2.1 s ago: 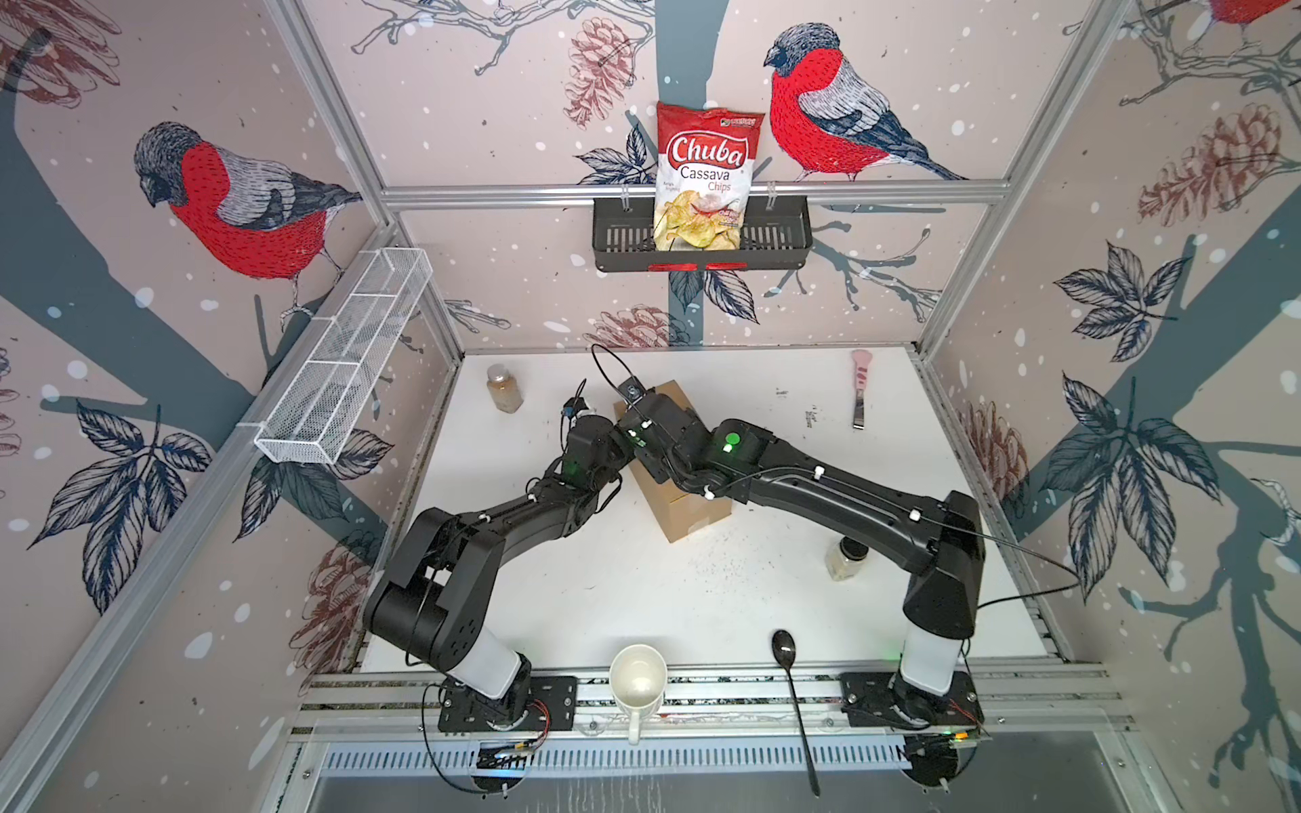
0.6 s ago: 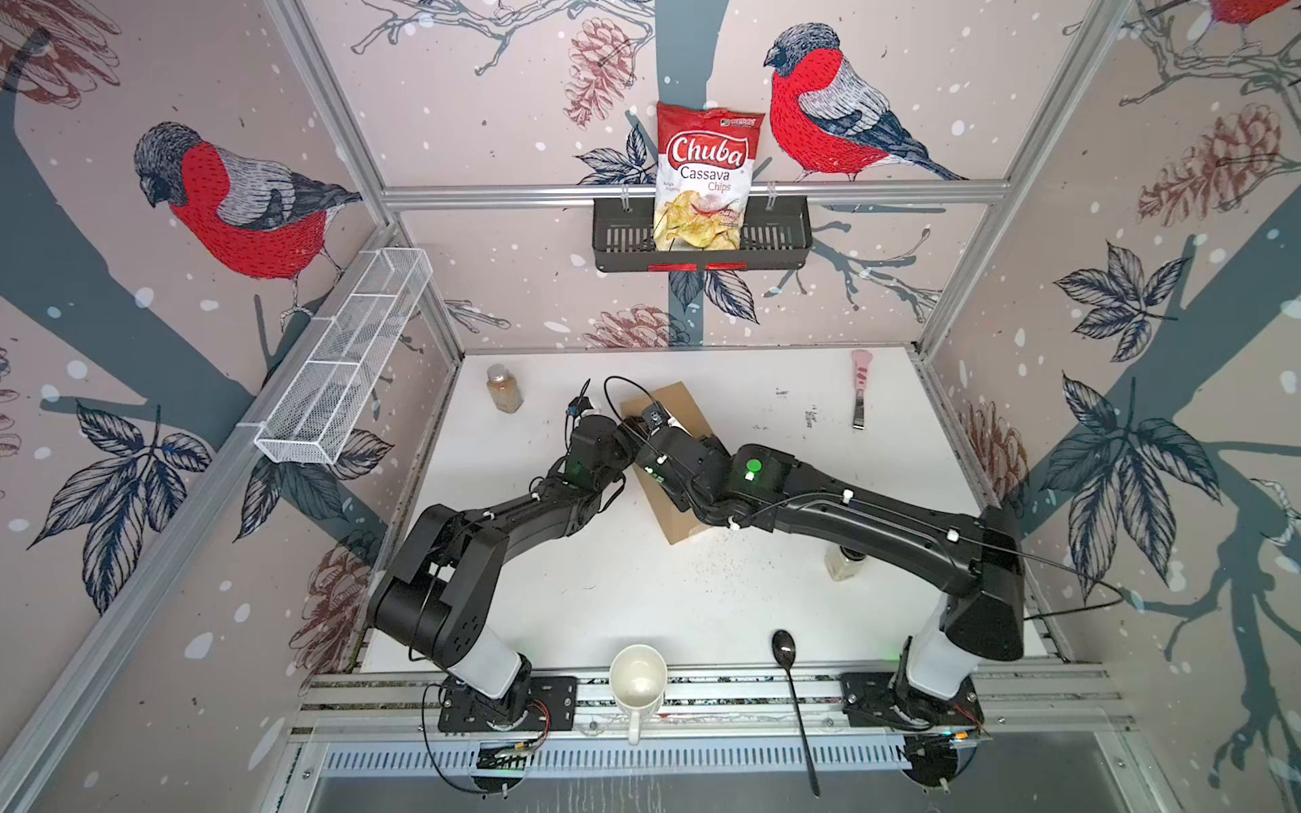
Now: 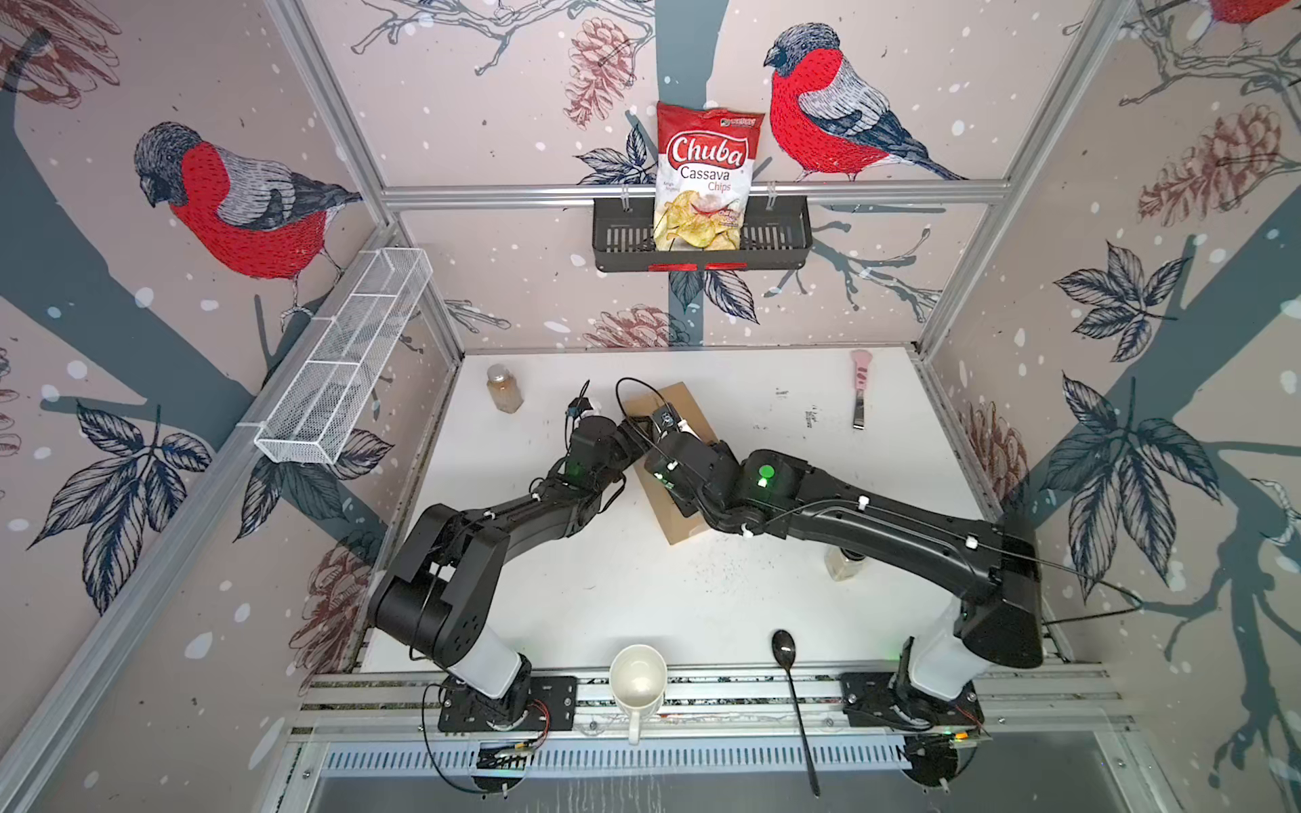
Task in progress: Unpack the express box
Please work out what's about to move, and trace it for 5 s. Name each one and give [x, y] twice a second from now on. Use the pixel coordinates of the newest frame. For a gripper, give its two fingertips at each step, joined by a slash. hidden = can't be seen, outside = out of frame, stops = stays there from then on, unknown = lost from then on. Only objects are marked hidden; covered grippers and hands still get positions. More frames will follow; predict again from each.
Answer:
robot's left gripper: [629, 440]/[648, 424] [629, 439]/[648, 423] [629, 439]/[648, 423] [629, 439]/[648, 423] [630, 438]/[649, 422] [630, 439]/[649, 422] [630, 439]/[649, 422] [631, 438]/[650, 422] [625, 436]/[644, 418] [615, 425]/[646, 399] [594, 426]/[630, 402]
robot's right gripper: [686, 464]/[692, 460] [687, 465]/[693, 462] [691, 476]/[698, 472] [698, 482]/[704, 479] [702, 492]/[709, 489] [707, 500]/[714, 496] [712, 506]/[719, 503] [717, 515]/[724, 512] [731, 531]/[738, 526] [763, 472]/[771, 470] [791, 416]/[798, 415]

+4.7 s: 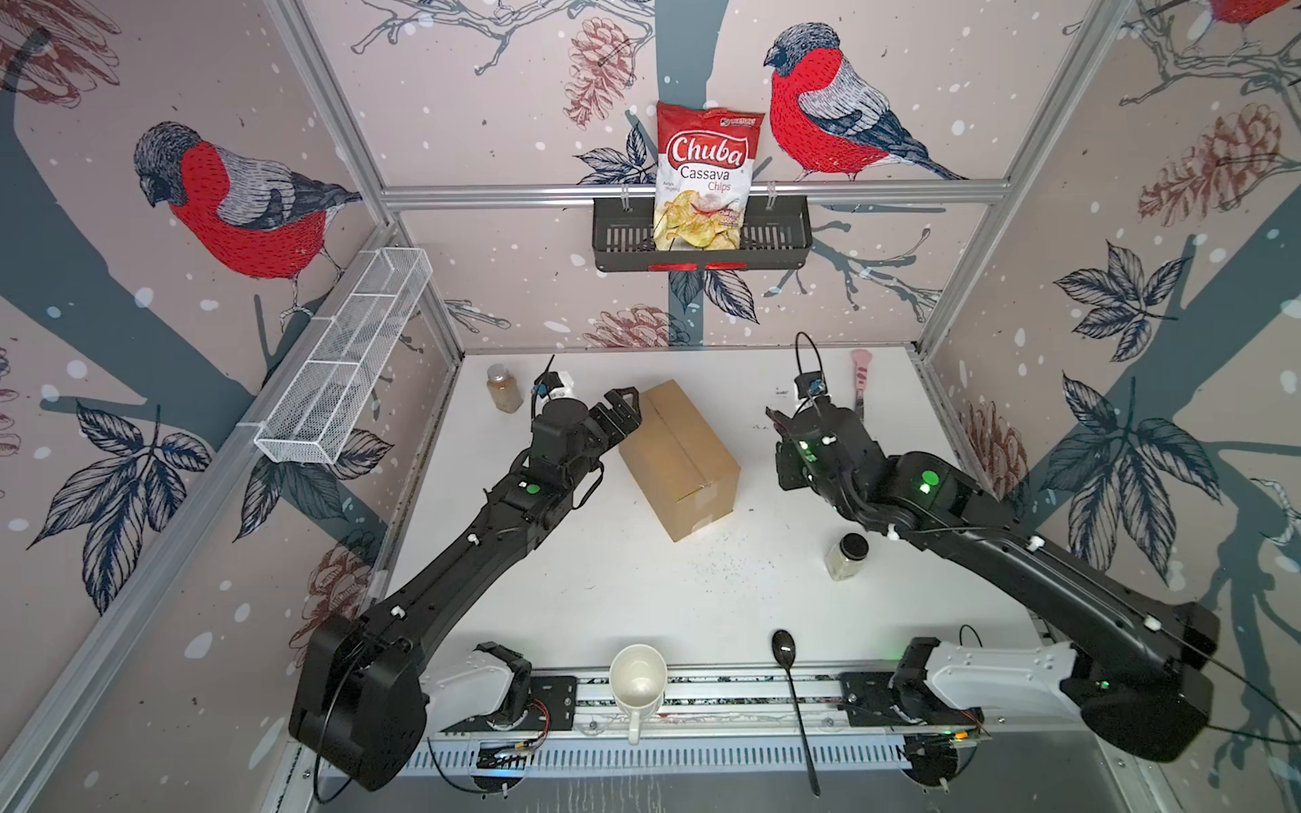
red and black utility knife: [795, 437] [793, 413] [791, 411] [786, 418] [787, 427] [790, 435] [792, 444] [793, 452] stops
robot's left gripper: [601, 416]/[635, 391] [597, 430]/[634, 408] [603, 422]/[642, 406] [601, 426]/[641, 410] stops
robot's right gripper: [785, 438]/[792, 437] [787, 411]/[793, 411] [784, 413]/[788, 414] [783, 419]/[786, 421] [785, 431]/[788, 433] [789, 436]/[794, 439] [794, 443]/[804, 450] [808, 454]/[820, 464] [817, 460]/[830, 469] [817, 442]/[840, 448] [781, 451]/[811, 445]

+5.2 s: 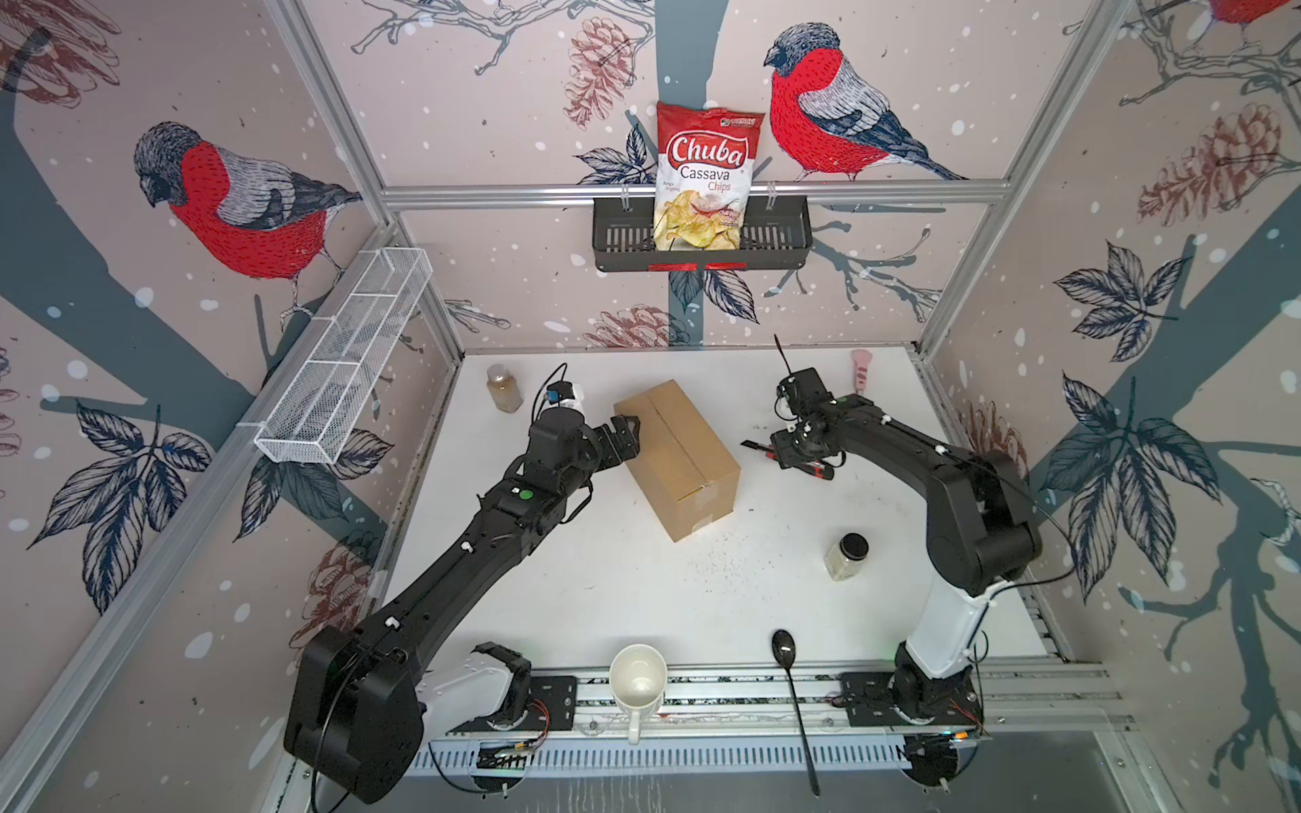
red and black utility knife: [789, 459] [789, 459] [794, 454] [796, 451] [795, 443] [795, 430] [785, 404] [774, 398] stops
robot's left gripper: [595, 434]/[636, 420] [598, 437]/[639, 424] [598, 439]/[639, 426] [599, 440]/[640, 426] [600, 440]/[641, 426] [616, 412]/[658, 401] [693, 411]/[731, 408] [736, 399]/[767, 396] [757, 390]/[778, 387] [769, 387]/[777, 385] [774, 384]/[779, 383]
robot's right gripper: [780, 456]/[810, 448] [784, 465]/[815, 452] [790, 460]/[821, 450] [789, 468]/[818, 462] [792, 474]/[807, 471] [794, 457]/[809, 455] [786, 429]/[802, 427] [778, 426]/[794, 423] [768, 429]/[784, 425] stops

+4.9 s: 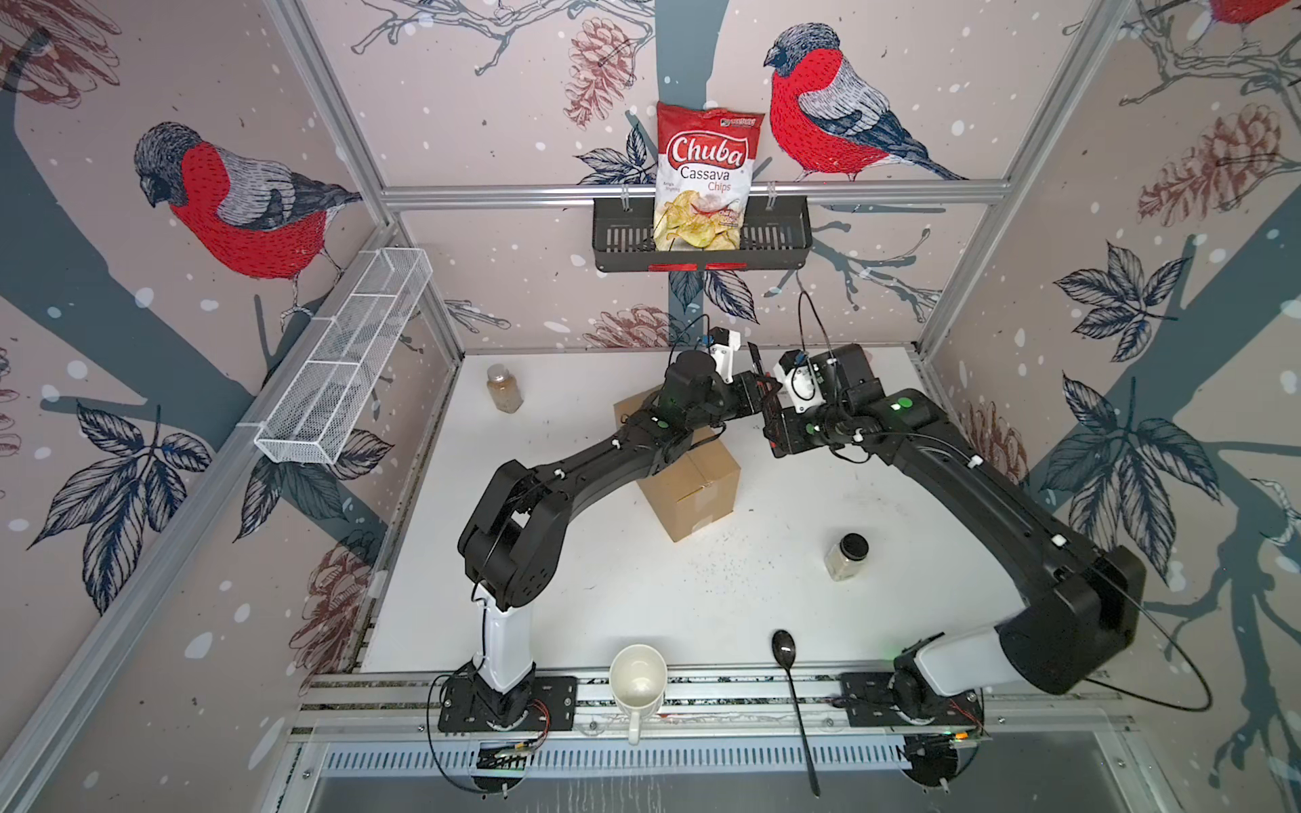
red and black utility knife: [768, 400] [762, 404] [764, 400] [764, 404] [777, 427] [785, 488] [774, 524] [760, 535] stops
robot's left gripper: [774, 384]/[779, 382] [769, 387]/[774, 386] [772, 385]/[776, 383] [768, 390]/[776, 387] [738, 406]/[765, 399] [676, 423]/[719, 420] [655, 437]/[700, 436] [647, 436]/[693, 434] [637, 446]/[683, 445] stops
robot's right gripper: [767, 431]/[782, 427] [762, 422]/[783, 416] [754, 417]/[773, 412] [757, 419]/[771, 415] [769, 441]/[784, 438] [776, 502]/[793, 499] [769, 539]/[786, 534] [755, 549]/[772, 543] stops

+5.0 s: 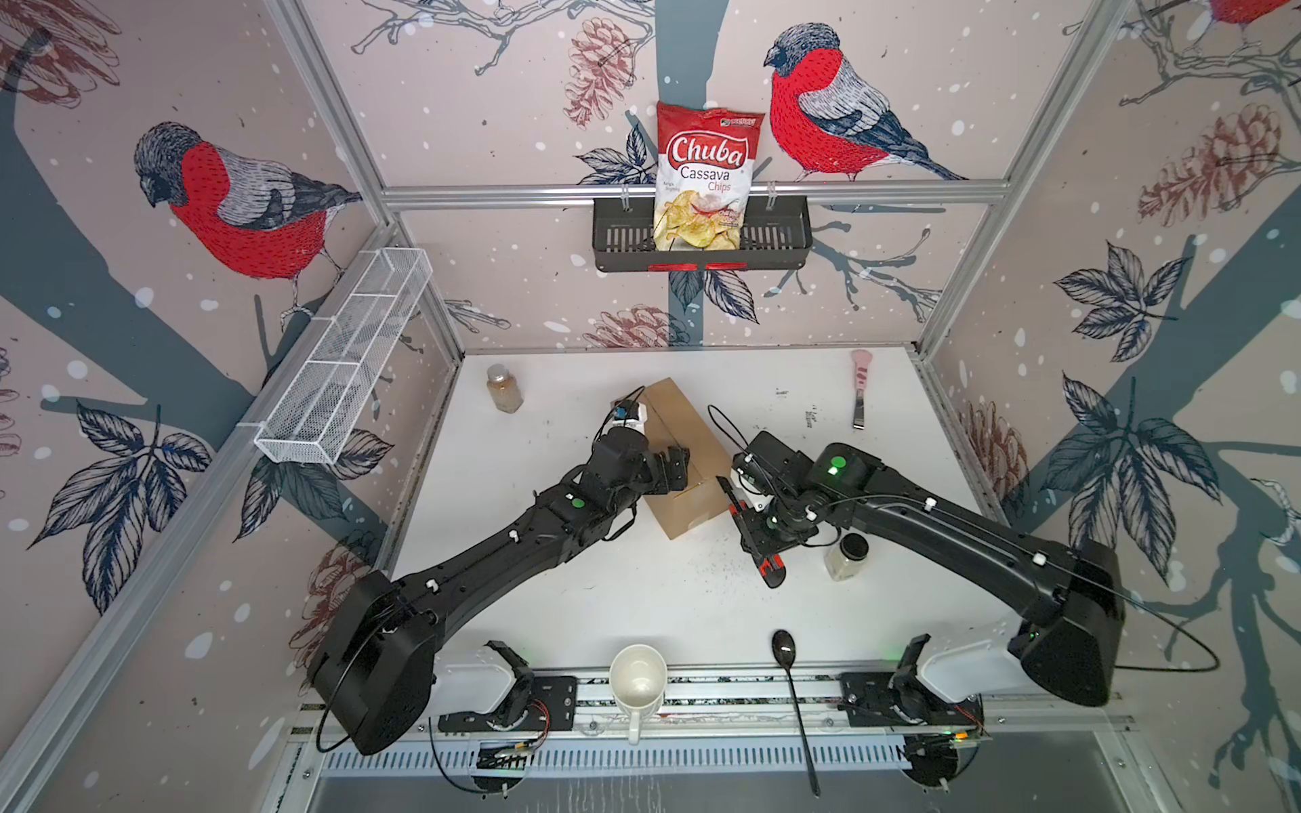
robot's left gripper: [641, 454]/[687, 452] [643, 452]/[688, 450] [643, 452]/[688, 450] [643, 452]/[688, 450] [643, 452]/[688, 450] [646, 452]/[690, 450] [647, 452]/[692, 450] [648, 451]/[692, 448] [649, 452]/[693, 446] [649, 458]/[691, 452] [650, 491]/[688, 482]

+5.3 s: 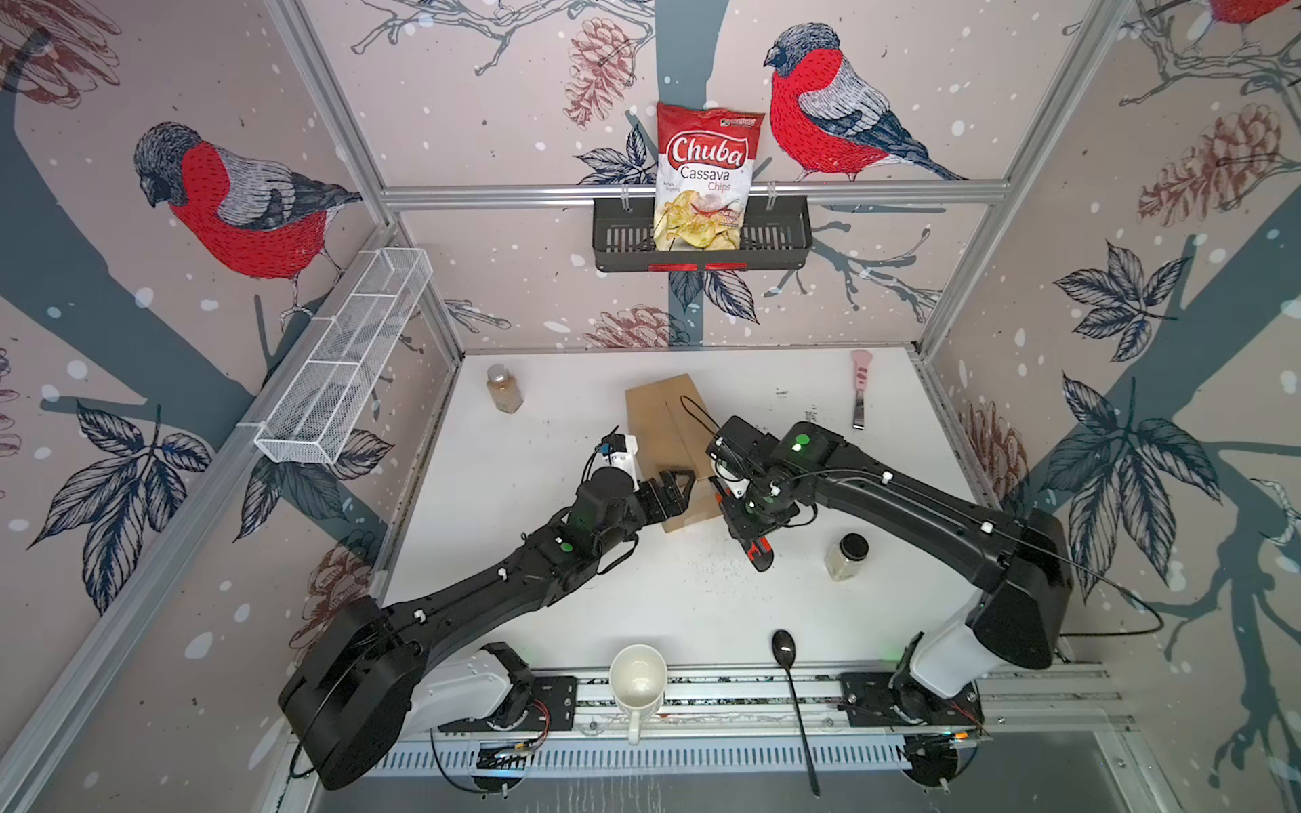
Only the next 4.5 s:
brown cardboard box: [679, 451] [684, 449] [686, 449] [693, 451] stops
robot's left gripper: [658, 485]/[692, 474] [667, 484]/[700, 472] [667, 483]/[700, 470] [665, 481]/[698, 468] [670, 481]/[704, 468] [690, 488]/[711, 482] [698, 488]/[719, 482] [689, 483]/[717, 474] [691, 489]/[730, 479] [700, 495]/[730, 487]

